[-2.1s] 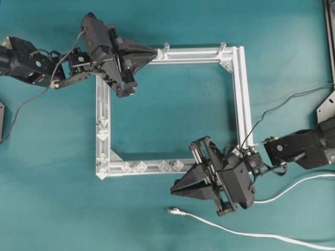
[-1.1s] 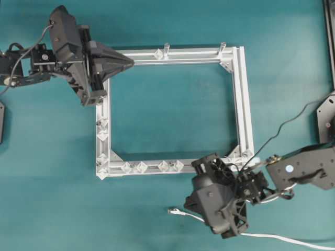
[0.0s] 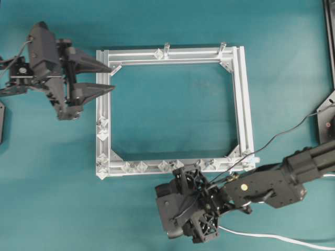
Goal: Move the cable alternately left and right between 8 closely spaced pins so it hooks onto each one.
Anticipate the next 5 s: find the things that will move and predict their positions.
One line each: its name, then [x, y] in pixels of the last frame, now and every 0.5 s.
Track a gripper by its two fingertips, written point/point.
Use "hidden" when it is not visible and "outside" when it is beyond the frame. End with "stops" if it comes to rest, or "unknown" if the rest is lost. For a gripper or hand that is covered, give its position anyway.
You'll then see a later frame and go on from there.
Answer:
white network cable: [270, 212] [270, 212] [270, 212] [271, 212] [274, 213] [277, 213] [276, 209] [275, 206] [274, 206] [273, 203] [271, 196]
left gripper: [111, 70]/[115, 87] [85, 73]/[87, 90] [57, 78]/[59, 95] [36, 82]/[37, 99] stops
right gripper: [181, 204]/[185, 219] [181, 206]/[185, 219] [185, 208]/[188, 216] [194, 208]/[195, 211] [219, 198]/[219, 201] [241, 190]/[240, 193] [242, 173]/[240, 175] [242, 162]/[239, 164] [241, 160]/[239, 162] [239, 151]/[236, 153] [231, 130]/[229, 132]

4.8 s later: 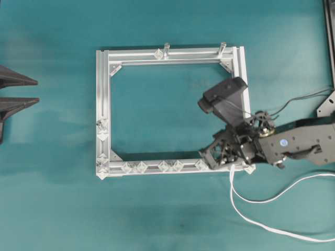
white network cable: [272, 199] [269, 193] [265, 193] [265, 193] [264, 194] [264, 195] [264, 195] [264, 194] [263, 192] [263, 191] [261, 190]
right gripper: [235, 139]/[232, 141] [223, 123]/[220, 125] [205, 128]/[202, 130] [203, 144]/[200, 146] [201, 159]/[199, 161] [201, 162]/[198, 164] [201, 162]/[198, 164] [202, 171]/[199, 173] [203, 181]/[201, 183] [204, 192]/[202, 194] [189, 197]/[187, 199]

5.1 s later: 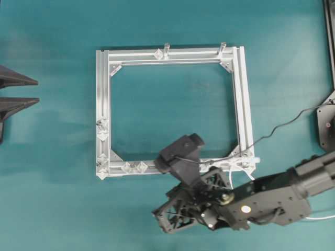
white network cable: [260, 190] [258, 189] [255, 187] [255, 186] [255, 186] [254, 184] [252, 182] [250, 179] [248, 179] [246, 179] [243, 179]
right gripper: [186, 198]/[184, 200] [170, 197]/[167, 199] [163, 180]/[161, 182] [162, 173]/[159, 176] [161, 167]/[158, 169] [158, 157]/[156, 159] [155, 142]/[153, 144] [152, 127]/[150, 129] [146, 129]/[143, 131] [137, 141]/[134, 143] [128, 153]/[126, 155]

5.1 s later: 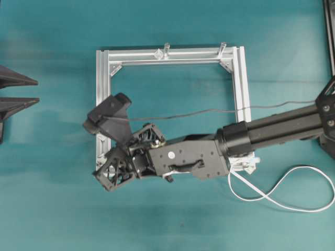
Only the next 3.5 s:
white network cable: [243, 179] [242, 179] [241, 179] [240, 179] [236, 179] [229, 178] [222, 177] [216, 177]
right gripper: [127, 155]/[124, 157] [126, 160]/[124, 162] [126, 164]/[123, 166] [126, 169]/[124, 171] [128, 179]/[125, 181] [119, 185]/[117, 188] [104, 188]/[102, 190] [92, 190]/[90, 192]

